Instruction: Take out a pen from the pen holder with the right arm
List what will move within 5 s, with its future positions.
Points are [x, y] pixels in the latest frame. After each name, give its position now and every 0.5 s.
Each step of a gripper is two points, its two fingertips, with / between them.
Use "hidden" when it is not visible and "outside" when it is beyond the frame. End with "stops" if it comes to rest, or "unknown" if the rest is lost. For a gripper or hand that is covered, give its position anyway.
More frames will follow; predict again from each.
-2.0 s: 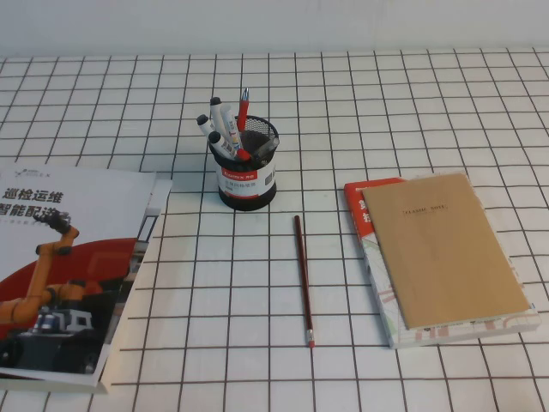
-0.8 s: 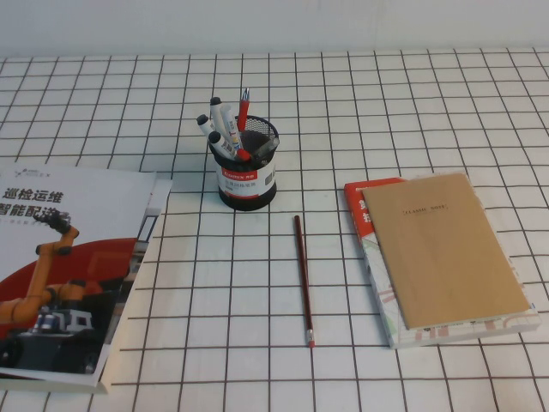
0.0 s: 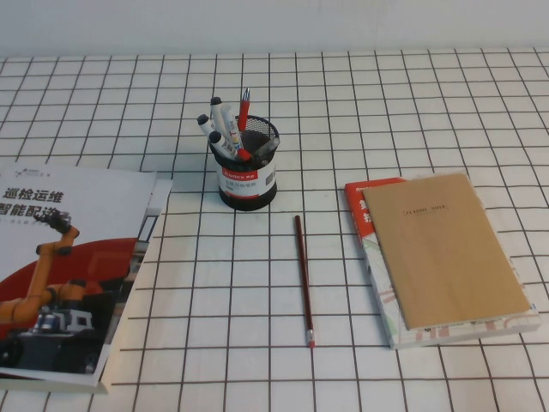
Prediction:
black robot gripper: outside outside [435, 189]/[470, 185] [326, 135]/[363, 124] [291, 131]/[329, 120] [257, 128]/[295, 117] [245, 132]/[282, 124] [246, 133]/[284, 129] [246, 133]/[282, 128] stops

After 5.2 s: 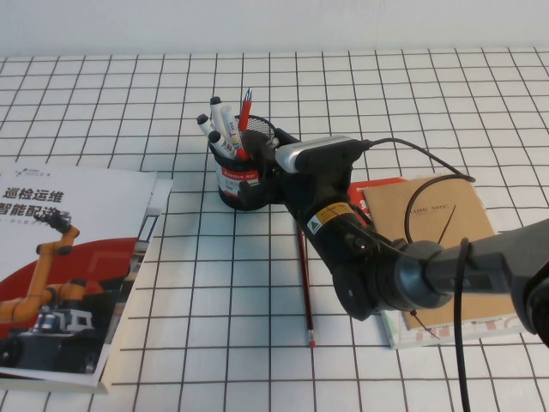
silver-gray pen: [254, 164] [254, 163] [252, 140] [264, 163] [276, 186] [295, 250] [287, 270] [290, 274] [292, 279] [284, 284] [284, 284]
black robot gripper: [246, 133]/[277, 130] [254, 135]/[272, 130] [256, 105]/[271, 100] [265, 115]/[284, 113] [274, 125]/[296, 126] [285, 197]/[306, 195] [274, 223]/[293, 219] [276, 230]/[293, 227] [276, 234]/[296, 231] [286, 218]/[313, 212] [363, 236]/[396, 239]

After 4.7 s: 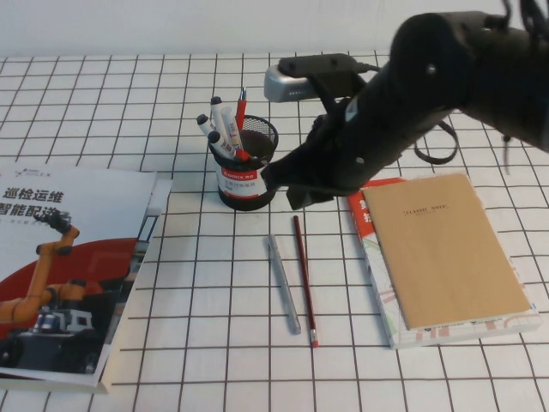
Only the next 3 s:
black robot gripper: [294, 207]/[323, 199] [409, 256]/[445, 266] [428, 246]/[461, 277] outside outside outside outside

